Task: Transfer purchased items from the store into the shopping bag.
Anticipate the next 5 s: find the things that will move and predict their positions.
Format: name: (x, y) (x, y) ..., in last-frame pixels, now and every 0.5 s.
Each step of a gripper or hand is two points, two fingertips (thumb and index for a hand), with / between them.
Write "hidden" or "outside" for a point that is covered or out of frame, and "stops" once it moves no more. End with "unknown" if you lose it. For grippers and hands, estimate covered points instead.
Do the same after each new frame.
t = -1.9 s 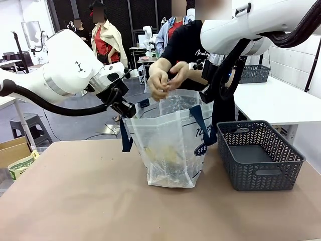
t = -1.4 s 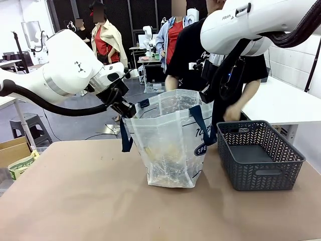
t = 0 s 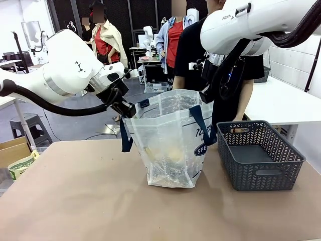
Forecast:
gray perforated plastic basket: (259, 156) (259, 156) (258, 145) (261, 117) (268, 99) (271, 93) (281, 91) (286, 93) stops
hand on the left: (178, 116)/(175, 123) (170, 116)/(168, 123) (169, 113)/(168, 119) (199, 106)/(199, 112) (239, 98)/(239, 101) (246, 84)/(251, 86) (257, 82)/(264, 83) (260, 83)/(268, 84) (261, 84)/(266, 84) outside outside
hand on the right: (231, 131)/(236, 135) (237, 125)/(238, 132) (240, 115)/(238, 123) (239, 98)/(237, 104) (245, 87)/(244, 92) (258, 89)/(261, 91) (272, 88)/(276, 90) (278, 90)/(282, 92) (276, 88)/(282, 94) (247, 98)/(248, 104) (226, 126)/(222, 131)
robot's left gripper: (137, 123)/(137, 123) (137, 123)/(137, 123) (137, 123)/(137, 123) (137, 123)/(137, 123) (137, 123)/(137, 123) (137, 123)/(137, 123) (138, 122)/(138, 122) (146, 119)/(146, 119) (158, 119)/(158, 119) (157, 119)/(157, 119) (160, 115)/(160, 115)
robot's right gripper: (208, 112)/(208, 112) (208, 112)/(208, 112) (208, 112)/(208, 112) (208, 112)/(208, 112) (208, 112)/(208, 112) (208, 112)/(208, 112) (207, 112)/(207, 112) (196, 112)/(195, 112) (186, 112)/(185, 112) (186, 112)/(186, 112) (182, 112)/(182, 112)

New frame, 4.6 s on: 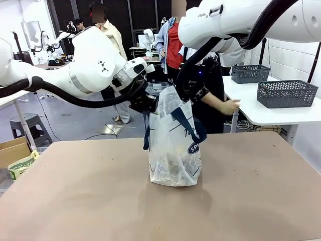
translucent shopping bag with navy handles: (175, 139) (175, 139) (175, 140) (175, 141) (175, 141) (177, 140) (176, 138) (172, 140) (168, 141) (165, 142) (164, 142)
gray perforated plastic basket: (250, 74) (250, 74) (250, 74) (250, 74) (250, 74) (250, 74) (252, 77) (257, 79) (263, 82) (267, 83) (267, 83)
hand on the right: (240, 100)/(239, 106) (222, 133)/(218, 138) (216, 133)/(215, 138) (209, 134)/(212, 138) (207, 134)/(211, 138) (206, 134)/(210, 138) (203, 132)/(206, 136) stops
second person's hand: outside outside outside outside outside (238, 65)/(241, 71) (242, 71)/(246, 73) (238, 75)/(241, 78) (234, 78)/(237, 82) (231, 81)/(233, 86) outside
robot's left gripper: (157, 119)/(157, 119) (161, 116)/(160, 116) (162, 119)/(162, 119) (167, 120)/(167, 120) (168, 120)/(167, 120) (169, 119)/(168, 119) (166, 117)/(166, 117) (162, 114)/(162, 114) (156, 114)/(156, 114) stops
robot's right gripper: (186, 111)/(185, 111) (182, 112)/(182, 112) (182, 113)/(182, 113) (181, 113)/(181, 113) (177, 112)/(176, 112) (171, 111)/(171, 111) (169, 111)/(168, 111) (165, 110)/(165, 110) (163, 112)/(163, 112) (164, 114)/(163, 114) (165, 114)/(165, 114)

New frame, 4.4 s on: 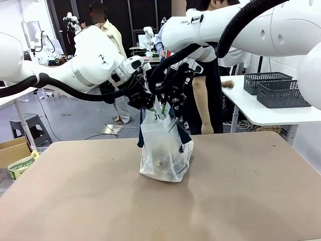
translucent shopping bag with navy handles: (165, 142) (164, 142) (163, 142) (162, 142) (161, 142) (160, 142) (158, 140) (158, 140) (157, 141) stops
hand on the right: (202, 133)/(206, 138) (202, 133)/(205, 138) (201, 133)/(205, 138) (198, 132)/(200, 136) (190, 128)/(191, 133) (188, 126)/(187, 130) stops
robot's left gripper: (155, 114)/(155, 115) (156, 115)/(155, 115) (157, 116)/(156, 116) (162, 113)/(156, 115) (167, 108)/(153, 112) (166, 110)/(150, 115) (168, 106)/(152, 112) (169, 105)/(152, 111) (169, 106)/(153, 112) (167, 110)/(151, 115) (163, 115)/(150, 116)
robot's right gripper: (163, 114)/(163, 114) (165, 114)/(164, 114) (165, 113)/(165, 113) (165, 112)/(165, 112) (165, 112)/(165, 112) (165, 112)/(164, 112) (163, 110)/(162, 110) (162, 113)/(162, 112) (159, 113)/(159, 113) (156, 113)/(156, 113) (156, 111)/(156, 111)

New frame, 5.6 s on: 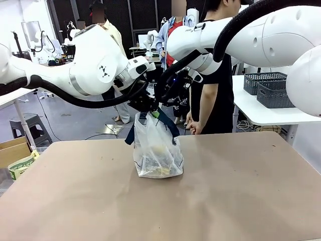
robot's right gripper: (157, 111)/(157, 111) (157, 109)/(157, 109) (158, 110)/(157, 110) (158, 110)/(157, 109) (164, 107)/(153, 98) (180, 106)/(164, 91) (199, 105)/(182, 92) (207, 103)/(190, 98) stops

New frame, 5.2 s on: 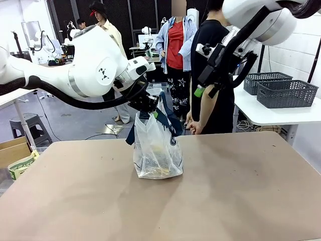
translucent shopping bag with navy handles: (157, 139) (157, 139) (157, 139) (157, 139) (144, 131) (121, 129) (91, 130) (60, 132) (52, 135) (49, 139) (39, 139)
robot's left gripper: (156, 117)/(156, 117) (156, 117)/(156, 117) (156, 117)/(156, 117) (156, 117)/(155, 117) (145, 108)/(145, 108) (119, 91)/(119, 91) (80, 94)/(79, 94) (53, 104)/(53, 104) (52, 107)/(51, 107) (45, 109)/(45, 109) (33, 113)/(32, 113)
robot's right gripper: (210, 98)/(196, 96) (221, 86)/(219, 92) (215, 84)/(215, 90) stops

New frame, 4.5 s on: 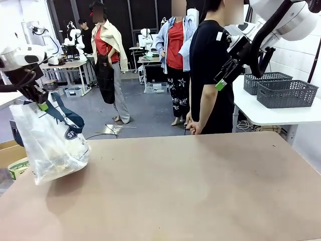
translucent shopping bag with navy handles: (49, 139) (39, 139) (37, 144) stops
hand on the left: (190, 122)/(187, 125) (191, 122)/(187, 125) (190, 122)/(186, 125) (190, 122)/(186, 125) (190, 122)/(186, 125) (190, 122)/(186, 125) (189, 121)/(185, 124) (189, 121)/(185, 123) (189, 119)/(185, 121) (186, 116)/(182, 118) (184, 115)/(181, 118)
hand on the right: (188, 126)/(189, 130) (188, 126)/(189, 130) (187, 126)/(188, 130) (187, 126)/(188, 130) (187, 126)/(188, 130) (187, 126)/(188, 130) (187, 125)/(187, 130) (187, 125)/(187, 129) (187, 123)/(186, 128) (184, 120)/(184, 125) (182, 119)/(182, 124)
robot's left gripper: (45, 109)/(45, 109) (33, 113)/(32, 113) (29, 121)/(29, 121) (27, 125)/(26, 125) (28, 125)/(27, 125) (29, 126)/(26, 124) (31, 126)/(22, 119) (30, 121)/(18, 111) (30, 118)/(18, 107) (30, 118)/(18, 107) (49, 115)/(48, 104)

